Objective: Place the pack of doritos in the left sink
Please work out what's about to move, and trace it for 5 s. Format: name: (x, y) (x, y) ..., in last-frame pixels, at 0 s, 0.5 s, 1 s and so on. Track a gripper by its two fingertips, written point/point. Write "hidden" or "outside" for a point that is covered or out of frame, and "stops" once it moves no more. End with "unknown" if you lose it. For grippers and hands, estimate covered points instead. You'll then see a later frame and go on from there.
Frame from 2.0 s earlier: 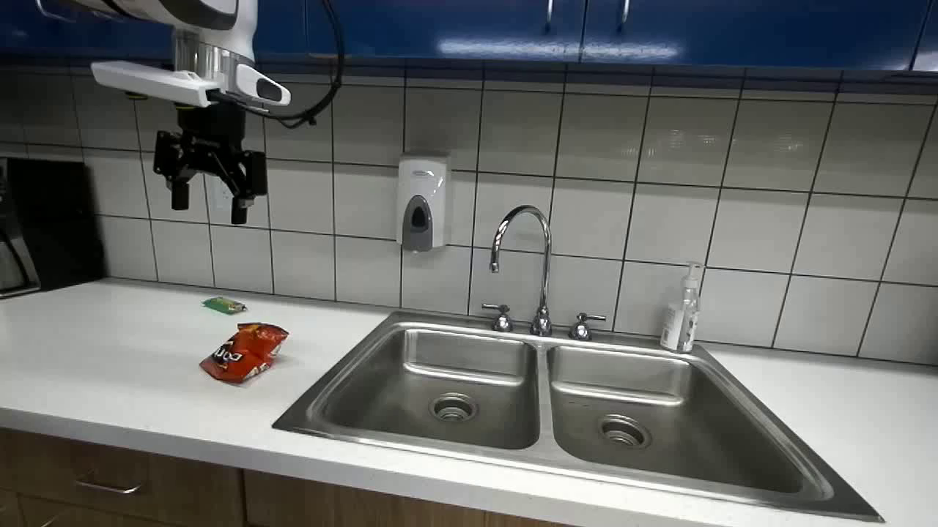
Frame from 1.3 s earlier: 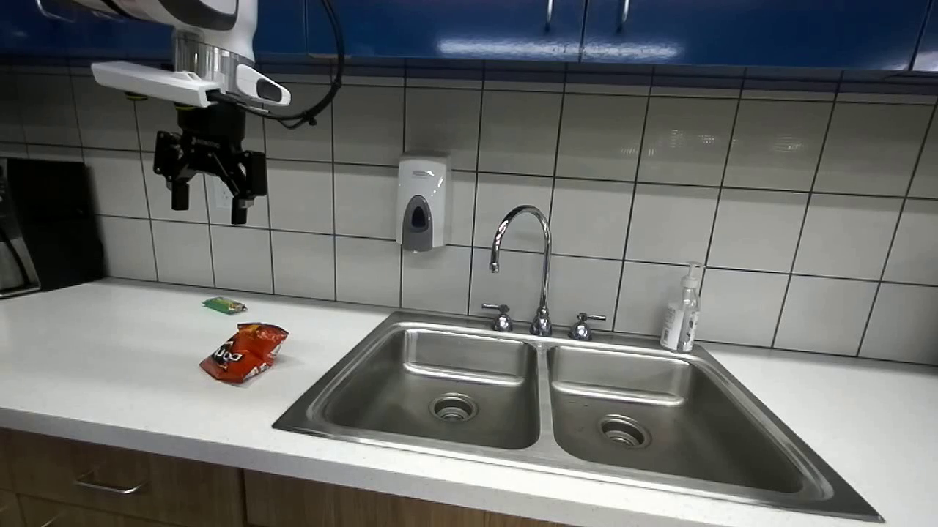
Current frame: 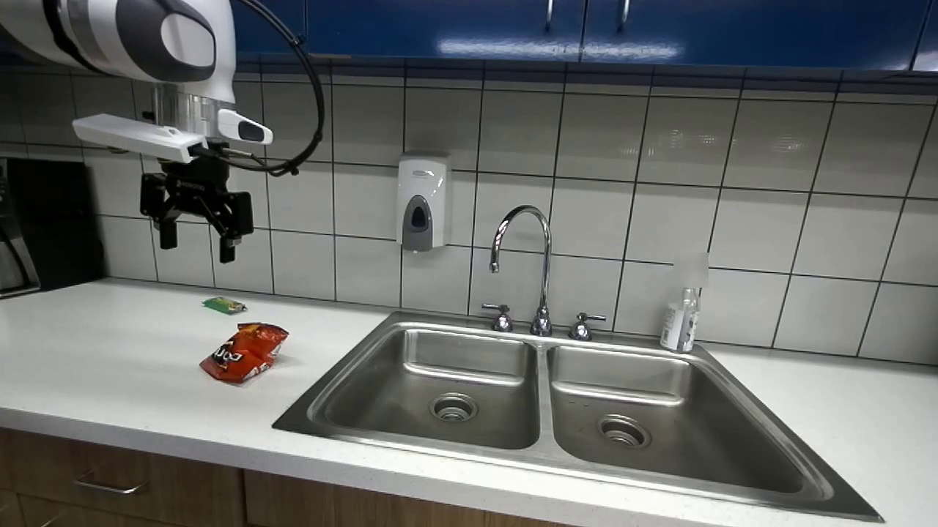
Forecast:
red Doritos bag: (243, 353) (243, 353) (243, 353) (243, 353) (243, 353) (243, 353) (245, 352) (246, 349) (243, 346) (248, 340) (271, 318)
gripper: (228, 261)/(172, 249) (222, 280)/(166, 270) (229, 310)/(175, 301) (237, 332)/(186, 323) (241, 337)/(193, 329) (248, 339)/(204, 330) (254, 341)/(212, 332) (251, 343)/(230, 338) (241, 342)/(241, 342) (242, 333)/(242, 332) (248, 290)/(247, 290)

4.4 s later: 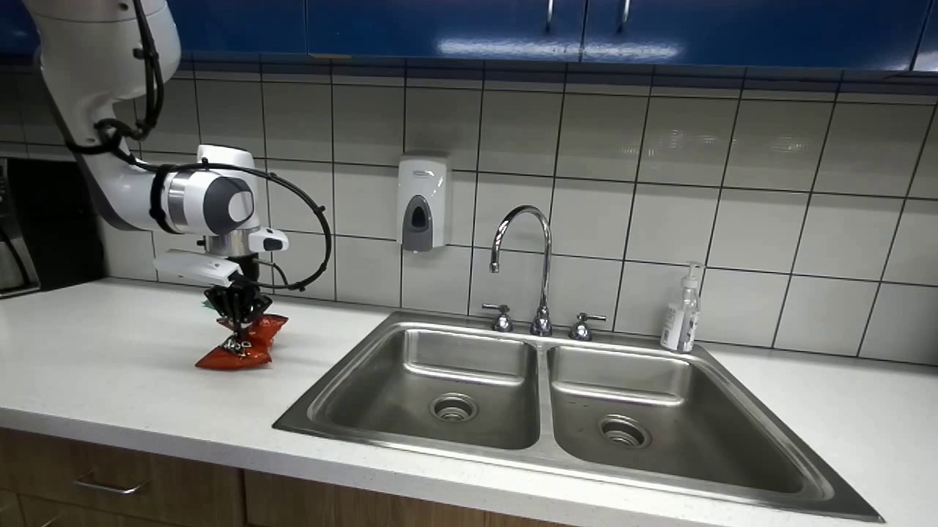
red Doritos bag: (243, 344) (266, 322) (289, 300) (317, 286) (362, 302) (402, 319) (421, 339) (431, 358) (429, 383) (423, 404) (418, 416)
gripper: (242, 337)/(241, 337) (246, 298)/(246, 298) (265, 277)/(264, 276) (314, 277)/(314, 277) (365, 290)/(364, 290) (404, 315)/(404, 315) (426, 336)/(426, 336) (431, 352)/(431, 352) (431, 379)/(431, 379) (422, 399)/(421, 399) (416, 415)/(416, 415)

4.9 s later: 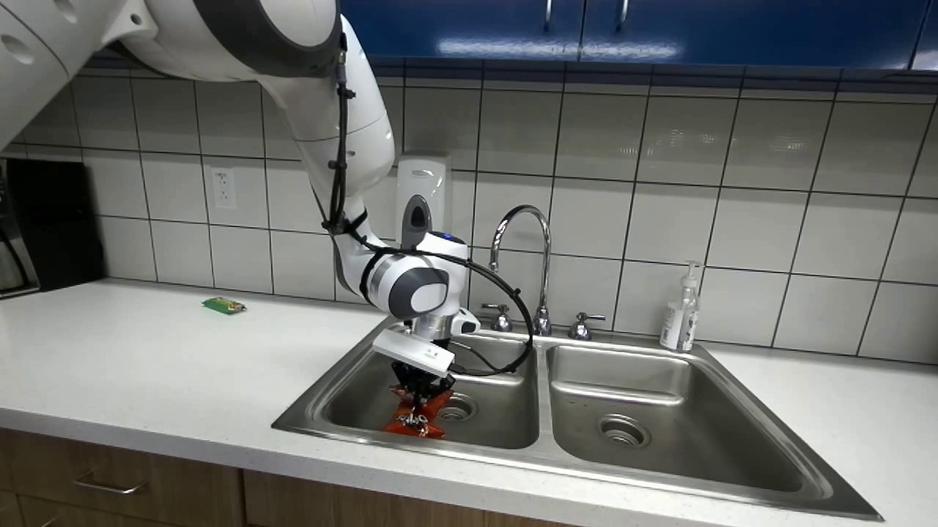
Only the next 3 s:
gripper: (417, 411)/(417, 411) (417, 419)/(417, 419) (424, 426)/(410, 421) (435, 416)/(398, 403) (439, 387)/(398, 375) (431, 356)/(389, 344) (403, 326)/(357, 314)

